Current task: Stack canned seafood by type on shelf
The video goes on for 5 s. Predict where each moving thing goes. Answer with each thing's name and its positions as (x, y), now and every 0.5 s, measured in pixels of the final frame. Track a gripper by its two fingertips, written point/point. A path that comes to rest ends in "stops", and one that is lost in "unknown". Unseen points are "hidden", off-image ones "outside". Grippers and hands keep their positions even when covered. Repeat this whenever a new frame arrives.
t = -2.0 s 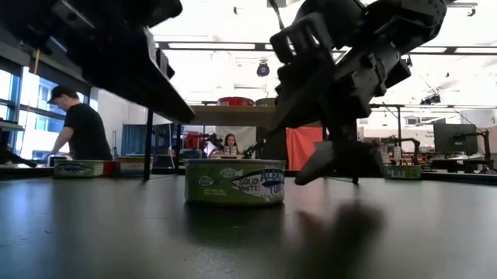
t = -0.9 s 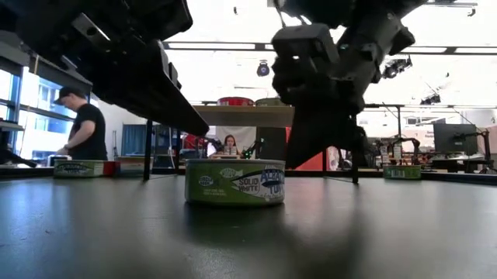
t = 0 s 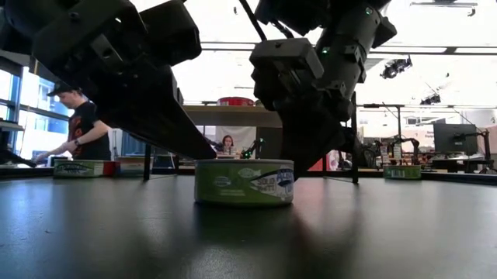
green tuna can: (244, 182) (229, 168) (214, 153) (214, 150) (220, 150) (235, 150) (251, 151) (262, 151) (271, 152) (226, 91) (196, 61)
left gripper: (216, 156)/(210, 161) (202, 161)/(195, 166) (188, 166)/(180, 172) (144, 127)/(138, 132) (138, 81)/(132, 87) (136, 75)/(130, 80) (133, 76)/(127, 81) (125, 81)/(119, 87) (124, 62)/(118, 67) (129, 16)/(125, 22) (130, 6)/(127, 12)
right gripper: (283, 178)/(290, 181) (267, 131)/(278, 132) (252, 83)/(265, 83) (228, 29)/(255, 37) (214, 88)/(255, 86) (221, 94)/(257, 101) (232, 80)/(259, 103) (244, 92)/(273, 113) (259, 138)/(290, 138) (212, 85)/(236, 91) (186, 54)/(207, 63)

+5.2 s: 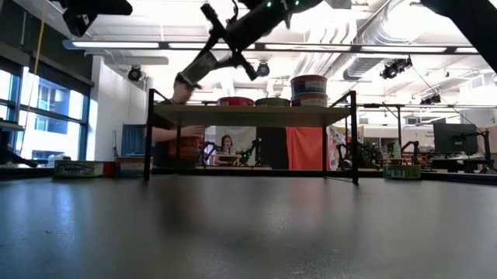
green tuna can: (199, 68) (199, 76) (198, 84) (193, 94) (187, 95) (186, 94) (187, 96) (188, 101) stops
red seafood can: (235, 103) (235, 103) (234, 103) (229, 104) (222, 105) stops
right gripper: (193, 64)/(210, 70) (193, 70)/(210, 77) (194, 76)/(209, 86) (193, 85)/(203, 99) (189, 83)/(196, 101) (187, 82)/(196, 100) (186, 86)/(201, 105) (191, 80)/(213, 96) (207, 70)/(228, 81) (228, 97)/(231, 99) (227, 100)/(231, 102)

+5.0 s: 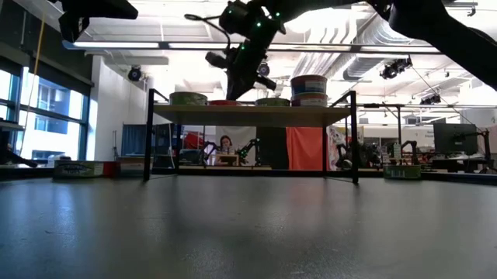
red seafood can: (224, 105) (228, 104) (231, 103) (234, 103) stops
right gripper: (227, 100)/(231, 102) (231, 99)/(236, 100) (235, 98)/(240, 99) (239, 99)/(244, 100) (242, 99)/(247, 100) (244, 99)/(249, 100) (244, 99)/(249, 100) (242, 99)/(247, 99) (222, 82)/(225, 83) (194, 80)/(197, 82) (191, 89)/(195, 90)

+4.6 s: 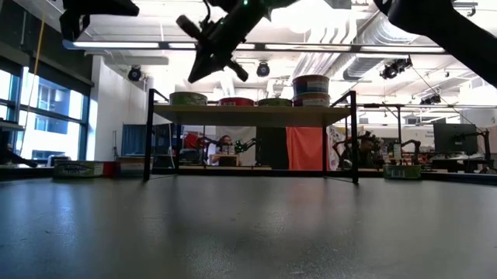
green tuna can: (188, 101) (192, 102) (196, 103) (200, 104) stops
left gripper: (139, 9)/(136, 16) outside outside outside outside outside outside outside outside outside (181, 44)/(175, 52)
right gripper: (189, 81)/(192, 83) (192, 91)/(196, 92) (196, 98)/(201, 99) (200, 98)/(205, 100) (203, 98)/(207, 99) outside outside outside outside outside (359, 155)/(372, 157)

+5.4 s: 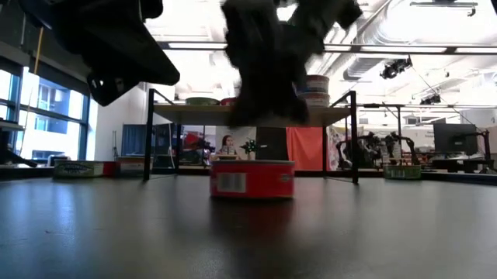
red seafood can: (252, 179) (251, 179) (249, 179) (245, 177) (236, 152) (224, 153) (224, 153) (224, 153) (224, 153) (223, 153) (216, 123)
left gripper: (179, 76)/(172, 84) (196, 108)/(189, 115) (213, 139)/(206, 145) (221, 157)/(214, 163) (216, 162)/(210, 168) (202, 167)/(196, 174) (165, 156)/(159, 163) (118, 102)/(111, 108) outside outside outside
right gripper: (231, 126)/(241, 126) (253, 150)/(261, 151) (275, 174)/(281, 176) (288, 182)/(293, 185) (263, 118)/(268, 124) (243, 91)/(247, 96) (223, 42)/(230, 50) (237, 46)/(251, 67) (225, 81)/(257, 103) (207, 127)/(250, 140) (196, 120)/(237, 122)

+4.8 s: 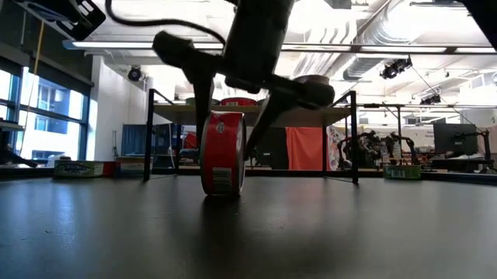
red seafood can: (223, 153) (207, 77) (228, 50) (275, 36) (240, 55) (232, 78) (235, 83) (235, 85) (233, 86) (234, 88) (237, 89)
right gripper: (200, 151)/(245, 157) (190, 74)/(224, 68) (221, 43)/(241, 44) (268, 28)/(289, 29) (239, 46)/(251, 55) (231, 69)/(239, 80) (233, 74)/(240, 86) (234, 74)/(241, 87) (231, 75)/(240, 89) (229, 78)/(244, 95) (228, 81)/(250, 98)

